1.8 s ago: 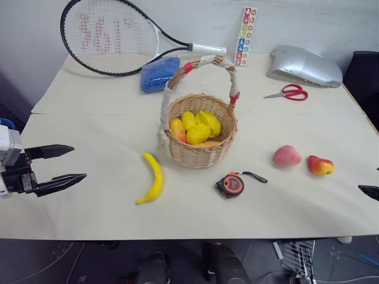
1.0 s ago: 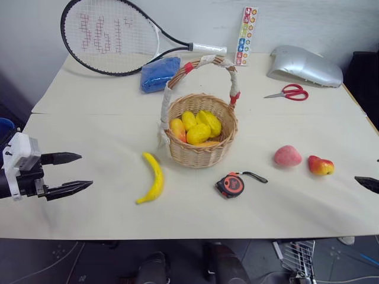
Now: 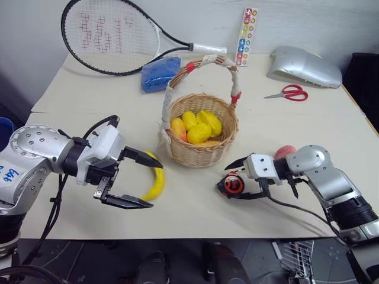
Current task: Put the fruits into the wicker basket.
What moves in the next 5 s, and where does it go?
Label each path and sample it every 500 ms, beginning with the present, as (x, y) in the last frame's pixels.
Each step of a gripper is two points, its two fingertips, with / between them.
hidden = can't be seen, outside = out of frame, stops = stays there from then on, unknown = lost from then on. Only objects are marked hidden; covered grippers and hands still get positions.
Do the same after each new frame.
black and orange tape measure: (231, 186) (230, 191) (310, 174) (358, 171) (358, 179) (360, 182) stops
yellow banana: (154, 179) (154, 179) (154, 179) (154, 179) (154, 179) (155, 179) (150, 181) (160, 152) (190, 118) (211, 120) (217, 133)
left gripper: (163, 167)/(153, 205) (163, 164)/(156, 202) (176, 149)/(171, 187) (185, 139)/(182, 177) (161, 157)/(169, 184) (151, 174)/(168, 186) (149, 183)/(161, 189) (152, 163)/(158, 172) (181, 129)/(189, 140) (197, 120)/(209, 132) (195, 123)/(207, 145)
right gripper: (224, 169)/(229, 196) (223, 179)/(230, 205) (304, 165)/(300, 182) (352, 163)/(342, 170) (312, 144)/(305, 164) (264, 135)/(266, 171) (249, 142)/(252, 181) (255, 142)/(255, 178) (261, 140)/(258, 176) (266, 133)/(259, 169) (284, 133)/(273, 165)

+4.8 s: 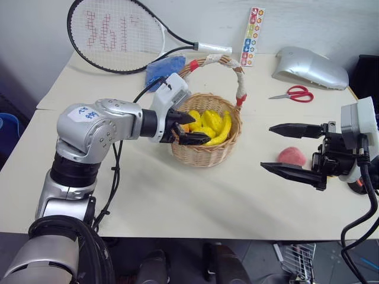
black and orange tape measure: (361, 183) (358, 180) (355, 177) hidden hidden hidden hidden hidden hidden (358, 178) (356, 177)
yellow banana: (219, 133) (215, 133) (211, 134) (212, 134) (212, 134) (214, 134) (212, 134) stops
pink peach: (291, 158) (288, 157) (285, 155) (281, 150) (271, 140) (271, 138) (273, 139) (272, 136) (250, 122) (214, 120) (195, 128)
red and yellow pear: (324, 168) (322, 166) (319, 164) (320, 165) (320, 166) (322, 167) (320, 166) (318, 164) (313, 163) (319, 165) (321, 165)
wicker basket with handle: (203, 121) (200, 121) (197, 121) (198, 121) (198, 121) (200, 121) (199, 121) stops
left gripper: (195, 120)/(211, 139) (194, 126)/(201, 154) (192, 132)/(190, 168) (188, 129)/(188, 165) (182, 123)/(184, 158) (174, 120)/(179, 154) (173, 117)/(179, 151) (174, 112)/(180, 147) (163, 110)/(171, 143) (155, 108)/(165, 140) (167, 114)/(175, 148)
right gripper: (268, 128)/(260, 164) (307, 140)/(293, 166) (346, 152)/(325, 168) (319, 147)/(303, 157) (292, 145)/(285, 148) (279, 137)/(269, 143) (279, 128)/(260, 138) (277, 129)/(258, 138) (254, 116)/(235, 126) (220, 107)/(201, 122) (259, 129)/(238, 143)

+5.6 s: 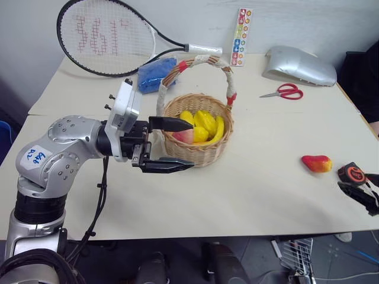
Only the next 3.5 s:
yellow banana: (210, 135) (214, 135) (212, 135) (210, 134) (208, 134) (227, 133) (263, 131) (299, 129)
pink peach: (184, 135) (187, 134) (185, 134) (183, 134) (181, 134) (205, 126) (249, 114) (294, 102)
red and yellow pear: (317, 164) (322, 166) (293, 145) (252, 131) (210, 119) (225, 116) (267, 115) (309, 114)
wicker basket with handle: (196, 121) (200, 121) (198, 121) (196, 120) (193, 120) (217, 118) (261, 115) (306, 112)
left gripper: (194, 127)/(195, 164) (190, 126)/(194, 163) (173, 117)/(181, 152) (165, 112)/(175, 145) (160, 108)/(171, 141) (163, 104)/(173, 138) (168, 102)/(176, 135) (172, 100)/(179, 133)
right gripper: (361, 174)/(337, 183) (331, 158)/(311, 165) (296, 140)/(280, 146) (273, 120)/(256, 128) (252, 100)/(233, 111) (269, 98)/(252, 104) (307, 101)/(296, 105) (345, 105)/(340, 106)

